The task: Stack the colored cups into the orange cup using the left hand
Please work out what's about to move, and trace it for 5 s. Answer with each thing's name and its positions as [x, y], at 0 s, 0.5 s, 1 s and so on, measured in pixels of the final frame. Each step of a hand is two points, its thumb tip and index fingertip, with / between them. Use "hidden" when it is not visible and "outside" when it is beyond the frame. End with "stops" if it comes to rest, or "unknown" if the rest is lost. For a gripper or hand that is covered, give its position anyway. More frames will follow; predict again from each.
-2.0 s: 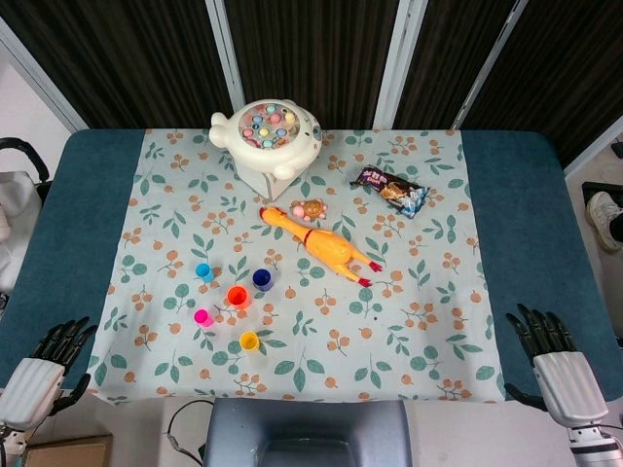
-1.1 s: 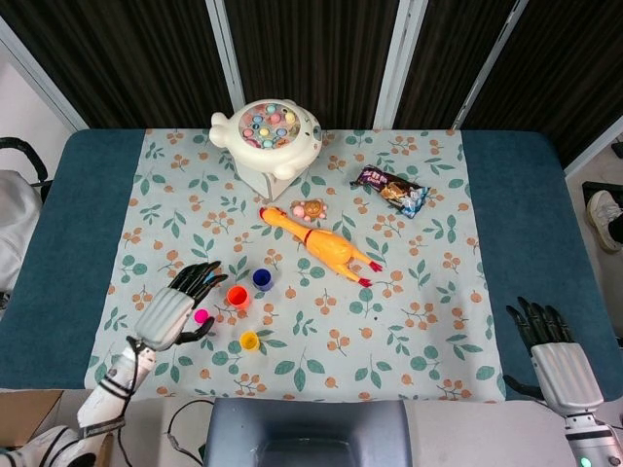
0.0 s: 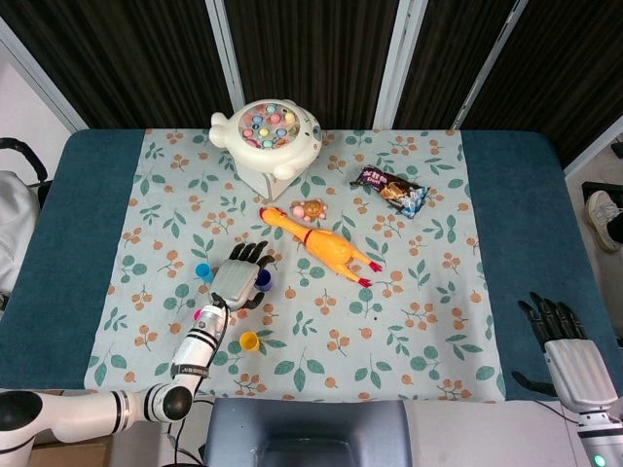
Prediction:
dark blue cup: [263, 280] [263, 280] [262, 281] [261, 277] [245, 278] [231, 293] [236, 296] stops
left robot hand: [263, 293]/[274, 259] [258, 291]/[266, 263] [258, 289]/[263, 267] [256, 286]/[261, 265] [239, 287]/[245, 265] [225, 302]/[231, 279] [224, 303]/[236, 260] [222, 340]/[241, 290] [235, 360]/[253, 317] [245, 358]/[261, 328] [244, 355]/[256, 333]

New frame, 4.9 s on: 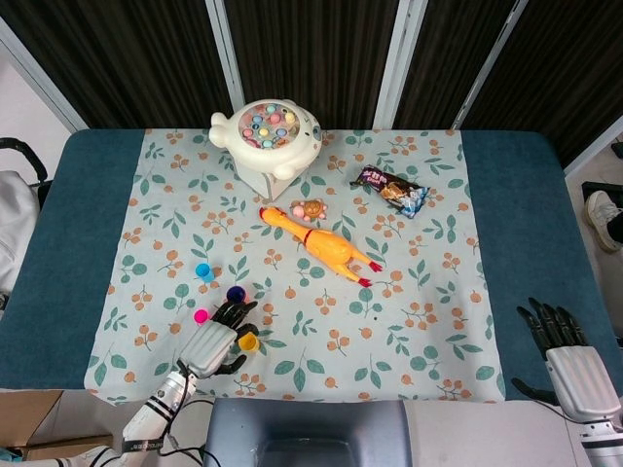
yellow cup: [249, 341] [247, 342] [236, 316] [230, 299] [228, 290] [237, 294] stops
left robot hand: [244, 356]/[257, 333] [243, 353]/[254, 334] [234, 328]/[242, 307] [228, 310]/[236, 289] [227, 301]/[234, 278] [228, 302]/[238, 253] [205, 289]/[213, 253] [194, 285]/[201, 256] [201, 284]/[208, 258] [203, 283]/[209, 263] [203, 279]/[208, 262]

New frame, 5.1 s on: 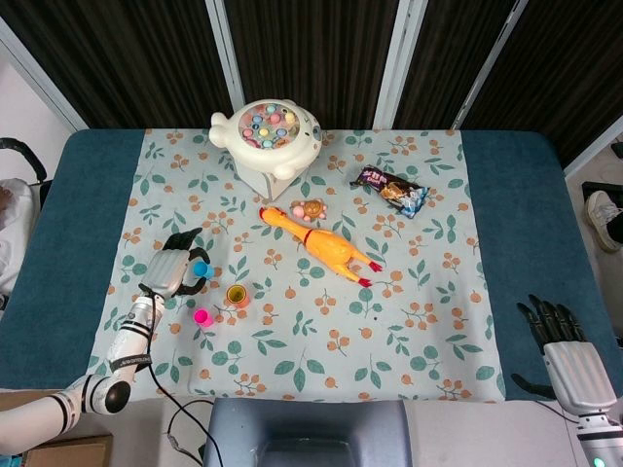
light blue cup: [203, 270] [218, 281] [225, 287] [232, 291] [233, 293] stops
pink cup: [203, 318] [203, 318] [203, 318] [203, 318] [203, 318] [203, 318] [203, 318] [202, 317] [201, 311] [218, 290] [230, 286]
left robot hand: [203, 278]/[208, 262] [217, 290]/[224, 272] [225, 296]/[231, 278] [230, 301]/[238, 283] [230, 305]/[239, 282] [218, 318]/[233, 273] [201, 333]/[215, 296] [199, 327]/[209, 305] [199, 319]/[207, 303] [216, 299]/[225, 282] [227, 295]/[236, 278]

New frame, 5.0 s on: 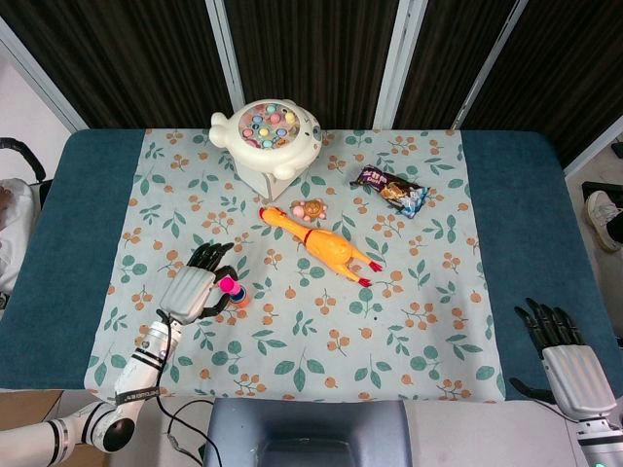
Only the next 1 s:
left robot hand: [227, 295]/[236, 278] [229, 299]/[237, 282] [213, 307]/[226, 266]

